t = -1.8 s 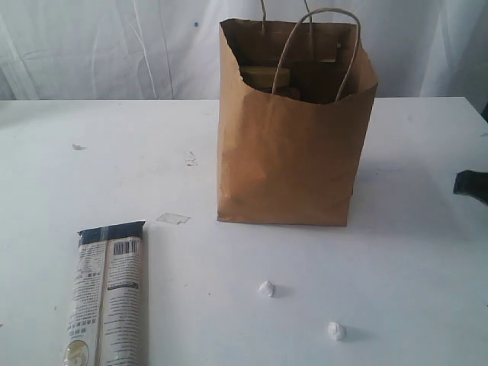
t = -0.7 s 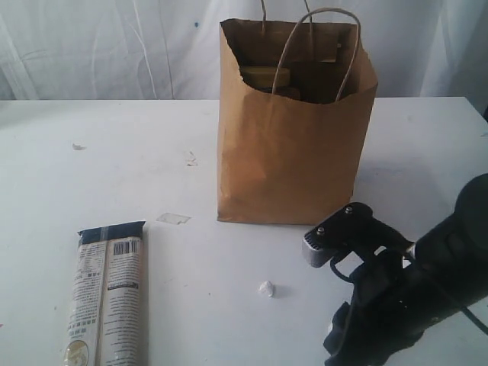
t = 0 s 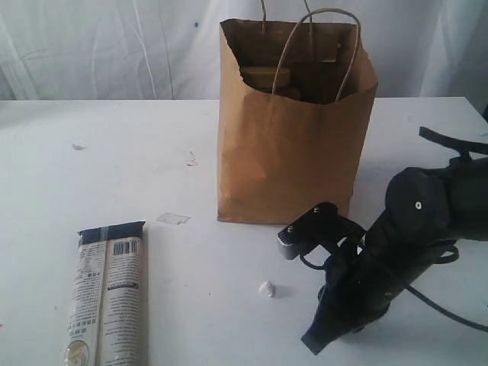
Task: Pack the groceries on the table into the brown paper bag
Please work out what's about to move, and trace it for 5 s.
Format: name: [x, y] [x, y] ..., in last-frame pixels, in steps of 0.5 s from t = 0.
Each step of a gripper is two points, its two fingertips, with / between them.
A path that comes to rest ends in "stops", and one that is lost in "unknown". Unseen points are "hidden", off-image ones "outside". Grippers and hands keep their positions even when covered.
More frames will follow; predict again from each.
small white candy: hidden hidden [364, 195] [357, 62] hidden hidden hidden hidden hidden hidden hidden
robot's right gripper: [323, 327]/[327, 323] outside [368, 189]/[372, 187] [364, 28]/[367, 27] [326, 23]/[353, 21] [371, 5]/[372, 5] [336, 139]/[336, 139] [282, 260]/[282, 260] [272, 296]/[286, 283] [266, 299]/[280, 286] [266, 288]/[274, 282]

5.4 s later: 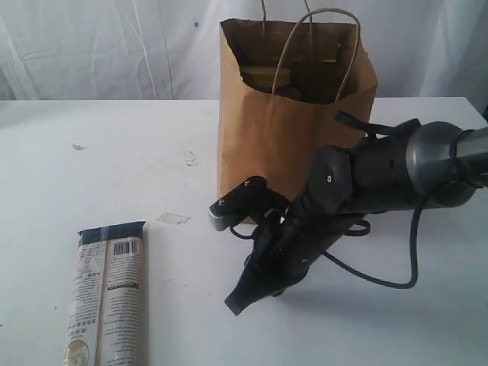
robot's right gripper: [247, 291]/[252, 286] [273, 356]/[279, 350] [344, 153]/[351, 150] outside [327, 23]/[344, 24] outside outside outside outside outside outside

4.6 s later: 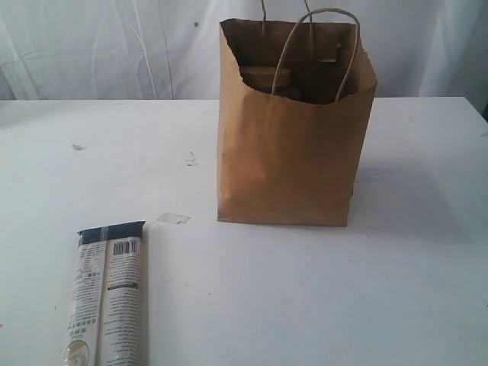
robot's left gripper: outside outside outside outside outside [51, 196]/[54, 197] [9, 223]/[55, 257] [17, 244]/[94, 256] [57, 259]/[130, 246] [73, 259]/[141, 243] [79, 257]/[146, 243]

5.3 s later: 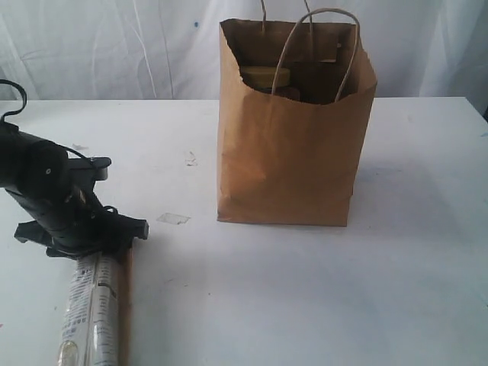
long spaghetti packet: [98, 303] [14, 276] [23, 212] [67, 90] [177, 14] [259, 6] [300, 13] [328, 39] [327, 49] [310, 57] [304, 69]
robot's left gripper: [87, 261]/[127, 255] [17, 225]/[50, 238] [9, 107]/[45, 118] outside/[61, 4] outside outside outside outside outside outside outside/[367, 5]

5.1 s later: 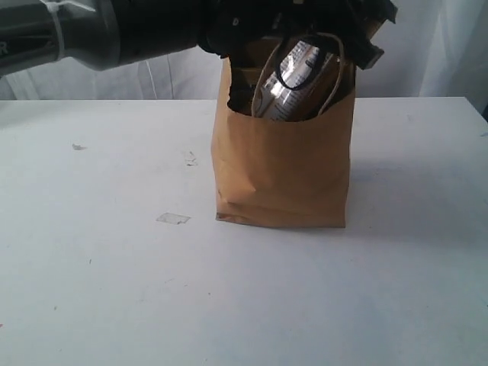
long spaghetti packet: [303, 72] [306, 72] [308, 71] [309, 69] [311, 68] stops
robot's left gripper: outside/[368, 9] [345, 3]/[366, 24] outside/[368, 32] outside/[359, 9] outside/[344, 16] outside/[322, 15] outside outside outside stops

